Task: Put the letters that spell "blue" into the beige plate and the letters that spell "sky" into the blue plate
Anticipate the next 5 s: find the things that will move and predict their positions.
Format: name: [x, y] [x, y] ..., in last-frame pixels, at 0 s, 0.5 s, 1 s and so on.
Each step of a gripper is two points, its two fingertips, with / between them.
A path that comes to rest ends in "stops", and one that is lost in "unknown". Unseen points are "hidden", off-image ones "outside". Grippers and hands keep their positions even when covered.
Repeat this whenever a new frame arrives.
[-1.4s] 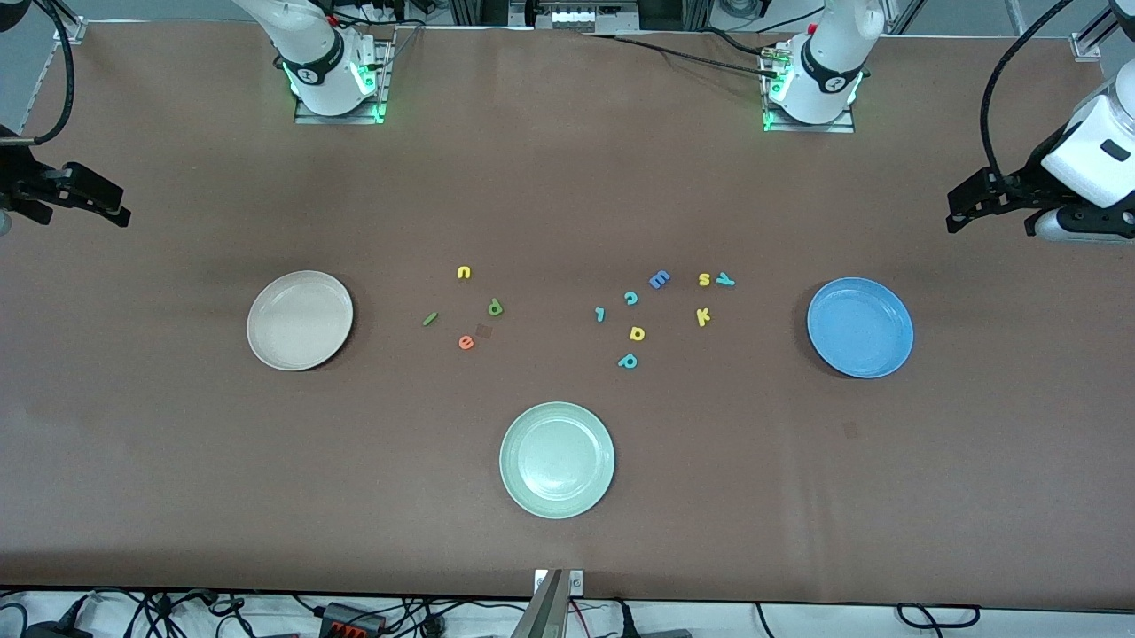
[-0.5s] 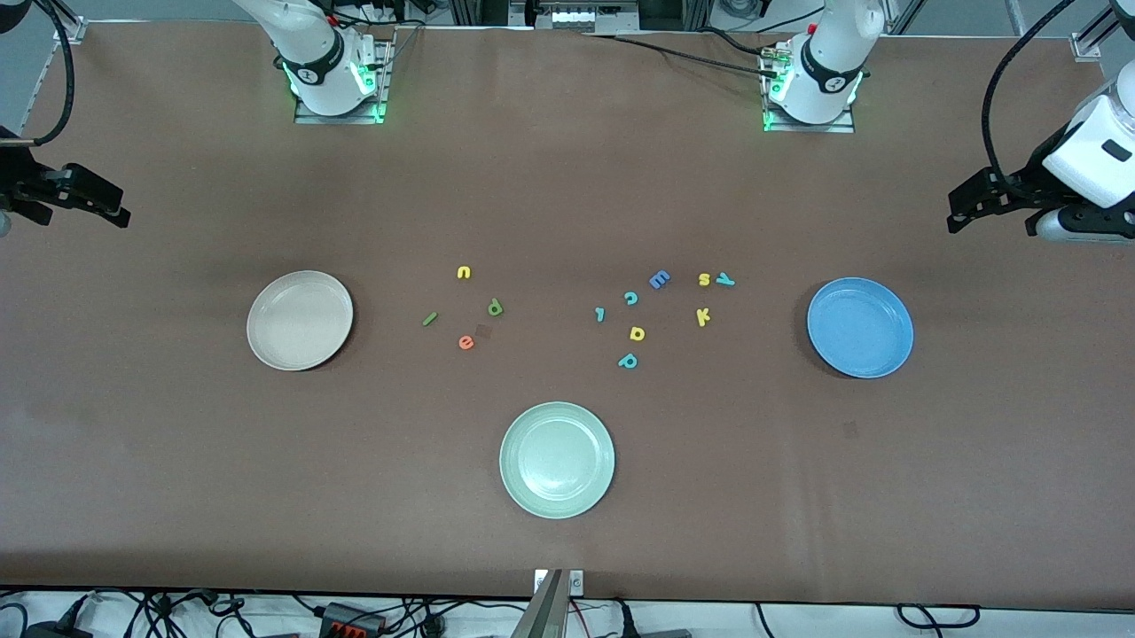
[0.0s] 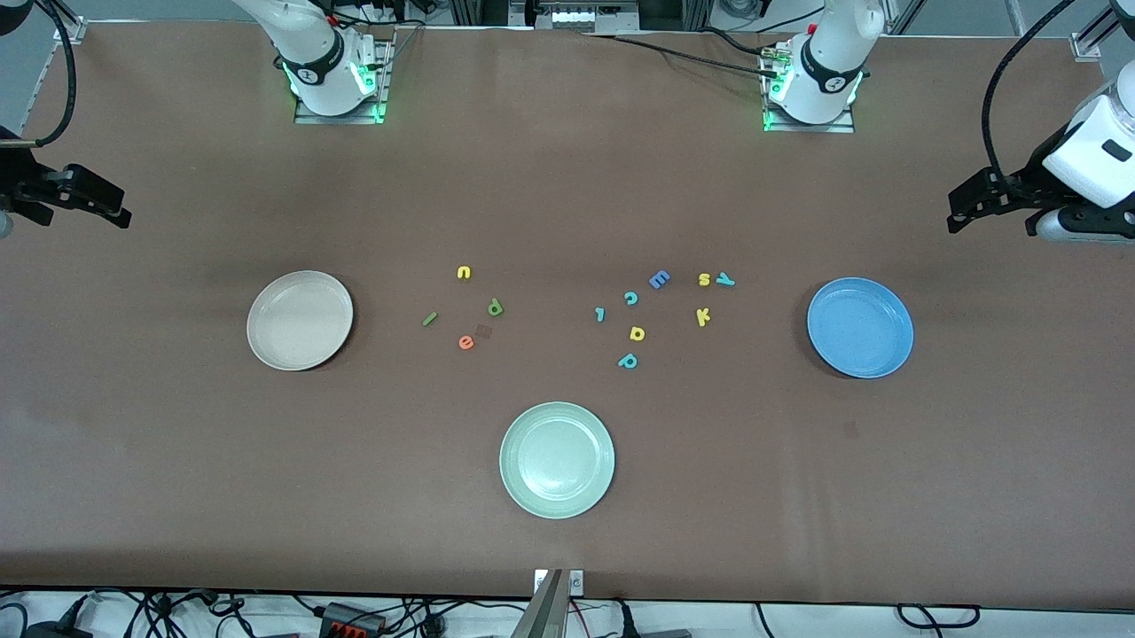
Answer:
robot's left gripper: [951, 227]/[1022, 230] [951, 227]/[1023, 230] [951, 227]/[1023, 229] [914, 193]/[980, 198] [854, 263]/[910, 269] [774, 313]/[821, 323] [728, 324]/[776, 334] [695, 321]/[742, 323] [690, 320]/[734, 321] [701, 320]/[717, 320] [723, 318]/[734, 318]
robot's right gripper: [54, 220]/[125, 222] [165, 260]/[228, 255] [308, 302]/[362, 299] [352, 305]/[399, 313] [392, 309]/[433, 325] [411, 309]/[442, 324] [426, 318]/[433, 321] [412, 324]/[416, 326] [322, 314]/[326, 316] [302, 305]/[320, 310] [352, 305]/[397, 310]

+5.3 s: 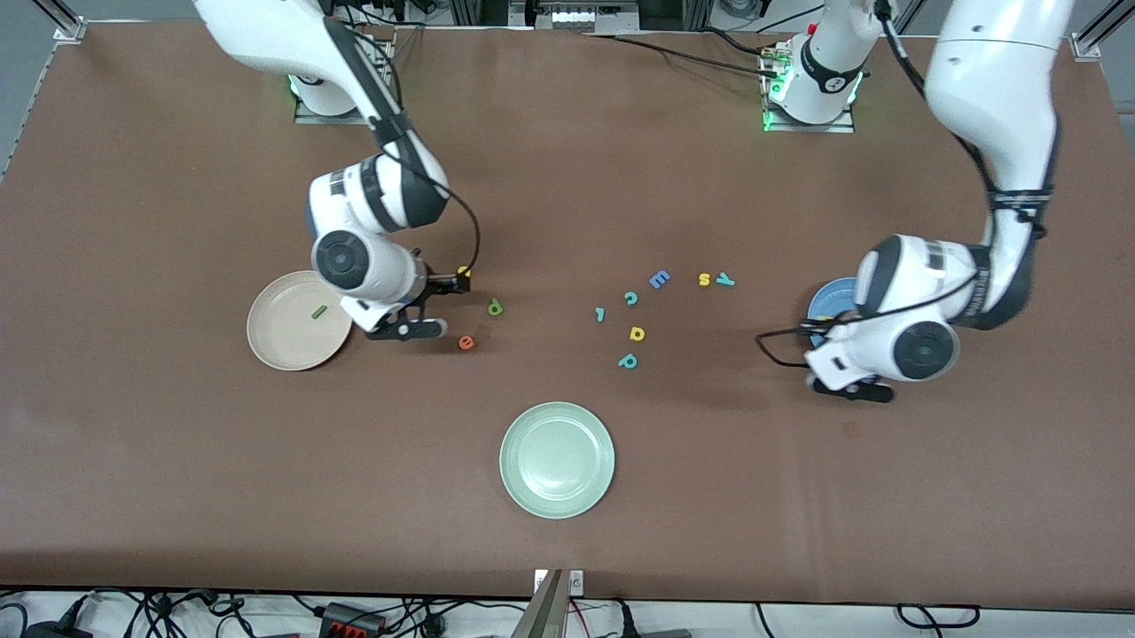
yellow letter u: [463, 271] hidden hidden hidden hidden hidden hidden hidden hidden hidden [294, 315]
robot's left gripper: [812, 326]/[824, 328] [859, 336]/[876, 339] [805, 322]/[849, 332] [757, 297]/[801, 302] [727, 285]/[770, 285] [719, 284]/[761, 284] [715, 284]/[755, 284] [726, 285]/[738, 285] [728, 285]/[737, 285] [731, 285]/[735, 285] [740, 289]/[743, 289]
robot's right gripper: [410, 292]/[456, 290] [429, 275]/[473, 272] [441, 272]/[476, 270] [455, 274]/[467, 273] [440, 299]/[452, 299] [333, 327]/[346, 328] [289, 312]/[302, 313] [275, 328]/[312, 327] [353, 344]/[403, 337] [416, 342]/[462, 329] [440, 347]/[479, 335]

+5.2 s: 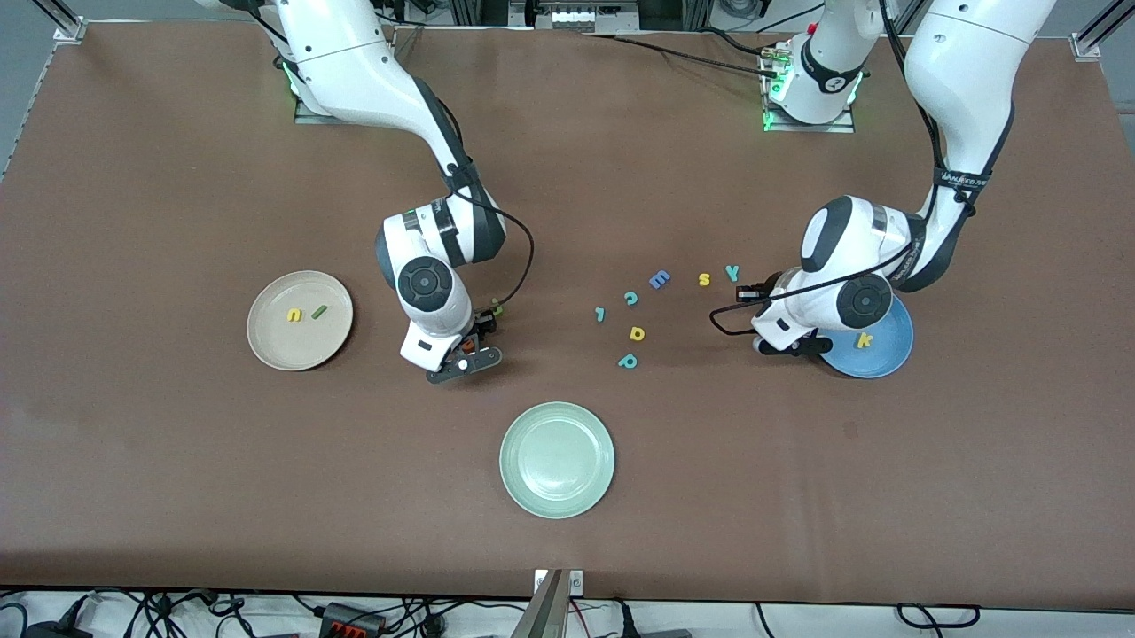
teal letter y: [731, 273] [731, 273] hidden hidden hidden hidden hidden hidden [844, 299] hidden [844, 299]
robot's left gripper: [750, 291]/[752, 291] [732, 286]/[753, 284] [723, 285]/[757, 282] [716, 274]/[741, 272] [718, 269]/[732, 268] [721, 267]/[735, 265] [765, 279]/[779, 279] [864, 308]/[880, 311] [846, 305]/[882, 313] [761, 292]/[807, 291] [689, 268]/[735, 267]
robot's right gripper: [444, 348]/[478, 337] [455, 347]/[470, 342] [442, 354]/[456, 350] [340, 342]/[354, 341] [305, 311]/[320, 311] [314, 321]/[360, 319] [422, 314]/[469, 304] [456, 311]/[500, 298] [471, 314]/[507, 303] [474, 314]/[504, 304] [484, 312]/[499, 307]

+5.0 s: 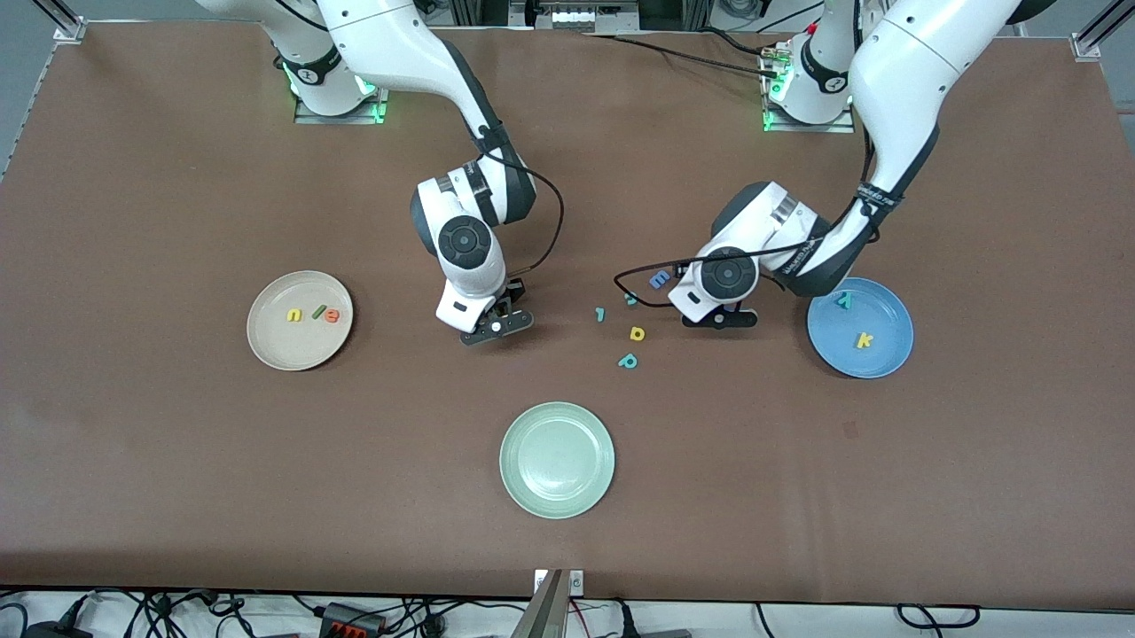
robot's left gripper: [689, 268]/[736, 267] [685, 275]/[729, 273] [696, 272]/[716, 272] [708, 274]/[713, 274] [702, 277]/[728, 274] [700, 280]/[722, 279] [700, 283]/[720, 282] [701, 286]/[714, 285] [715, 286]/[729, 286] [820, 311]/[834, 314] [854, 315]/[881, 323]
robot's right gripper: [484, 312]/[499, 307] [481, 319]/[494, 315] [353, 341]/[367, 340] [281, 317]/[293, 315] [279, 318]/[316, 317] [255, 316]/[305, 317] [221, 316]/[274, 320] [116, 295]/[184, 297] [24, 273]/[97, 279] [30, 257]/[104, 262] [60, 226]/[130, 230]

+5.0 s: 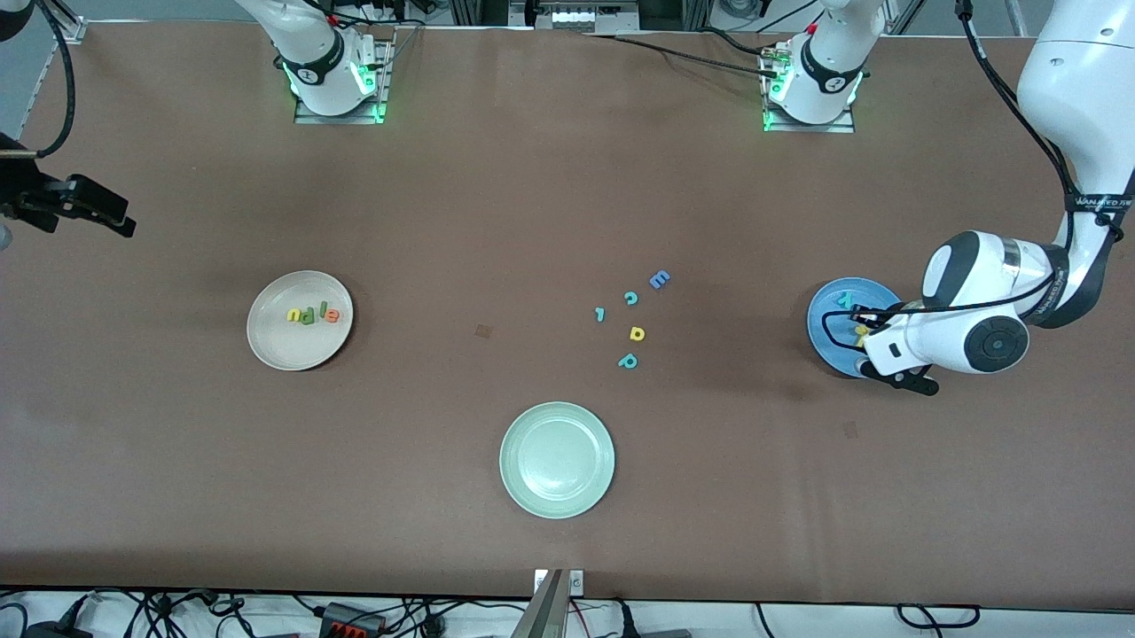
robot's left gripper: [855, 315]/[881, 322] [850, 314]/[901, 332] [920, 265]/[987, 283] [956, 233]/[1033, 244] [953, 252]/[1025, 257] [946, 239]/[1018, 243] [926, 236]/[998, 242] stops

